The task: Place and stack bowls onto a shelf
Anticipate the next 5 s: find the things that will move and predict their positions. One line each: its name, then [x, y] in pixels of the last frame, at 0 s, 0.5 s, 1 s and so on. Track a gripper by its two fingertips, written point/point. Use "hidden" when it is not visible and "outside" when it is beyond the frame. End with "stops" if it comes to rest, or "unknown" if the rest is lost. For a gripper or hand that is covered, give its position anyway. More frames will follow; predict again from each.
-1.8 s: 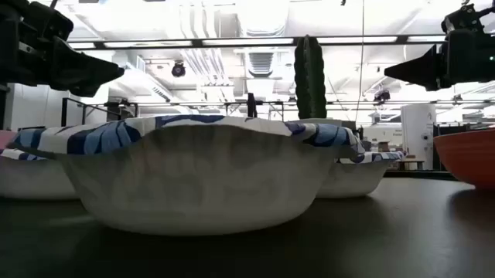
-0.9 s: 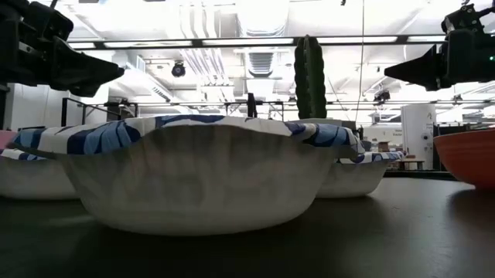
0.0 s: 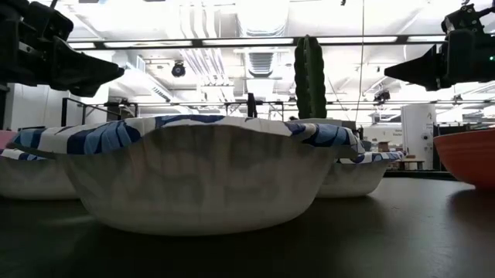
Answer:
blue-patterned paper bowl: [189, 173] [189, 173] [189, 173] [189, 173] [189, 173] [189, 173] [189, 173] [189, 173] [189, 173] [189, 173] [178, 173]
left gripper: [124, 73]/[124, 69] [124, 72]/[124, 69] [122, 39]/[117, 30] [116, 10]/[108, 2] [120, 20]/[112, 6] [112, 12]/[98, 4] [100, 0]/[81, 0] [91, 0]/[70, 0] stops
right gripper: [384, 71]/[384, 73] [384, 69]/[384, 72] [386, 47]/[386, 51] [368, 16]/[369, 21] [326, 23]/[328, 27] [307, 53]/[307, 59] [292, 88]/[289, 93] [264, 118]/[262, 114] [256, 119]/[254, 114] [277, 144]/[271, 138] [294, 151]/[286, 146]

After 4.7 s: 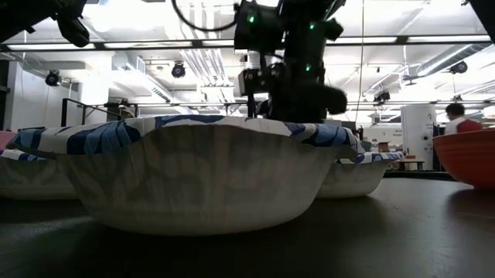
blue-patterned paper bowl: [189, 173] [170, 173] [152, 174] stops
blue-patterned paper bowl: [337, 174] [333, 161] [329, 148] [302, 71] [179, 41] [169, 106] [169, 119] hidden hidden hidden hidden
right gripper: [291, 161]/[282, 154] [295, 145]/[289, 140] [300, 130]/[296, 125] [300, 59]/[295, 56] [205, 41]/[203, 38] [190, 98]/[187, 96] [192, 116]/[187, 112] [197, 124]/[191, 119] [200, 133]/[195, 128] [203, 141]/[198, 138] [201, 146]/[197, 143]

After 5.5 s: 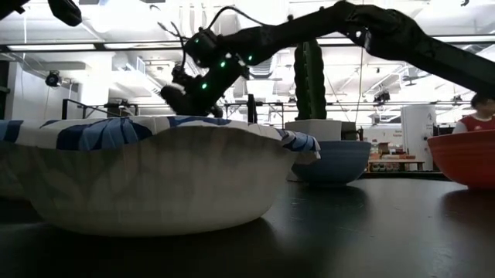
left gripper: outside outside outside [156, 62]/[151, 60] [159, 109]/[159, 107] [157, 147]/[161, 144] [140, 148]/[146, 145] [146, 132]/[150, 130] [169, 105]/[173, 102] [168, 124]/[177, 120] [169, 139]/[179, 134]
right gripper: [179, 136]/[176, 132] [167, 124]/[165, 120] [195, 75]/[192, 72] [225, 41]/[222, 37] outside outside outside outside [319, 27]/[322, 31] [333, 34]/[336, 39] [335, 32]/[338, 36]

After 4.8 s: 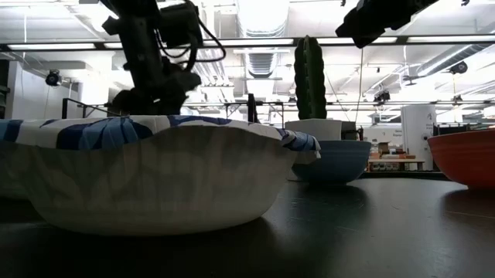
blue-patterned paper bowl: [46, 174] [41, 174] [35, 175] stops
left gripper: [165, 147]/[176, 141] [174, 127]/[182, 123] [184, 108]/[189, 105] [190, 110]/[193, 107] [193, 126]/[196, 124] [195, 139]/[198, 137] [195, 139]/[199, 137] [190, 127]/[200, 124] [175, 80]/[185, 76] [120, 72]/[128, 63] [70, 104]/[75, 97]

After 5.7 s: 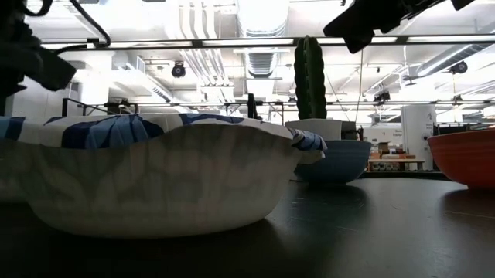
pink bowl: hidden [5, 128] [54, 116] [137, 95] [204, 83] [207, 108] [210, 118] [211, 120] [211, 120] [214, 124] hidden
left gripper: [0, 148]/[0, 144] [0, 127]/[0, 123] [50, 108]/[50, 105] [133, 92]/[135, 89] [200, 84]/[203, 81] [204, 109]/[207, 106] [204, 115]/[207, 112] [205, 92]/[207, 88] [224, 92]/[222, 90] [234, 108]/[230, 107] [233, 115]/[229, 115]
right gripper: [323, 30]/[326, 36] [323, 29]/[326, 34] [323, 30]/[326, 35] [323, 32]/[326, 38] [323, 35]/[326, 40] [326, 41]/[329, 45] [326, 42]/[329, 46] [326, 42]/[329, 46] [329, 51]/[332, 56] stops

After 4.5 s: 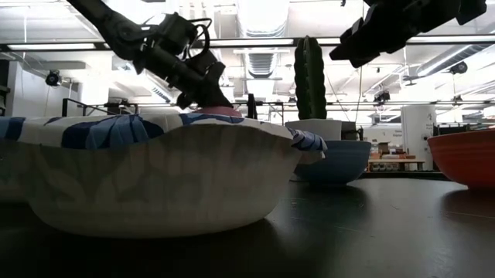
blue-patterned paper bowl: [32, 175] [32, 175] [32, 175] [32, 175] [32, 175] [32, 175] [32, 175] [32, 175] [32, 174] [38, 168] [62, 147]
left gripper: [234, 108]/[230, 107] [233, 115]/[229, 115] [240, 114]/[236, 113] [251, 131]/[247, 130] [228, 78]/[224, 77] [173, 58]/[176, 53] [69, 105]/[76, 101] [54, 146]/[71, 139] [63, 168]/[73, 163] [70, 165]/[74, 163] [83, 143]/[87, 140]
right gripper: [329, 54]/[333, 59] [328, 52]/[331, 58] [327, 51]/[330, 56] [327, 51]/[330, 56] [327, 51]/[330, 56] [326, 48]/[329, 53] stops

